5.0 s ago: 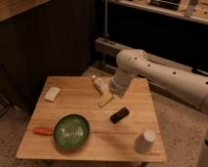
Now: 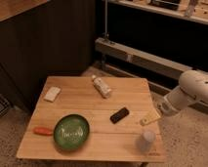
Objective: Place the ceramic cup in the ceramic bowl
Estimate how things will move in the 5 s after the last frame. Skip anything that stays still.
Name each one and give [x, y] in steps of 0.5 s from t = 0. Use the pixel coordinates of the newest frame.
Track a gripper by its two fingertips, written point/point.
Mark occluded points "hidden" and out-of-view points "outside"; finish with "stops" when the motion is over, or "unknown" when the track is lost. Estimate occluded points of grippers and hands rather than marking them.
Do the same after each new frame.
white ceramic cup: [146, 142] [146, 142] [146, 142] [146, 142] [146, 142] [145, 142] [144, 143] [143, 143] [142, 143] [141, 144] [140, 144]
robot's right gripper: [158, 116]/[143, 124] [158, 120]/[143, 129] [159, 123]/[143, 133] [160, 126]/[144, 137] [160, 128]/[145, 139] [161, 128]/[146, 140] [159, 128]/[143, 141] [156, 130]/[140, 143] [154, 132]/[138, 145] [150, 134]/[138, 144] [146, 136]/[140, 141]

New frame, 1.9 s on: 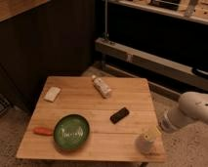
white ceramic cup: [146, 142] [146, 142] [145, 142] [144, 143] [143, 143] [142, 144] [141, 144] [141, 144] stops
robot's right gripper: [160, 127]/[144, 139] [161, 128]/[146, 140] [160, 128]/[144, 141] [156, 130]/[141, 143] [154, 132]/[138, 145] [151, 134]/[138, 145] [148, 135]/[139, 142] [145, 138]/[143, 139] [144, 137]/[143, 138] [145, 136]/[143, 138] [146, 135]/[144, 137]

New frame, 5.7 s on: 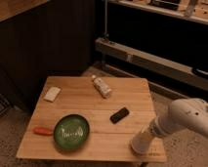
white ceramic cup: [142, 142] [133, 136] [123, 129] [112, 129] [100, 130] [92, 129] [85, 125] [79, 120] [75, 121] [76, 123] [77, 125]
robot's right gripper: [146, 134]/[144, 136] [137, 129]/[135, 130] [126, 122]/[124, 124] [114, 121]/[113, 124] [100, 124]/[98, 126] [90, 121]/[89, 124] [84, 116]/[83, 119] [76, 111]/[75, 114] [70, 112]/[69, 115] [74, 116]/[73, 118] [74, 118]/[73, 120]

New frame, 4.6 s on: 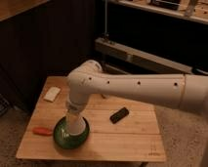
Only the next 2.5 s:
white ceramic cup: [76, 124] [77, 125] [77, 127] [77, 128] [75, 130] [70, 130]
robot's right gripper: [73, 116]/[72, 119] [74, 118]/[73, 120] [74, 119]/[73, 122] [77, 114]/[70, 130] [78, 111]/[68, 134] [79, 111]/[69, 135]

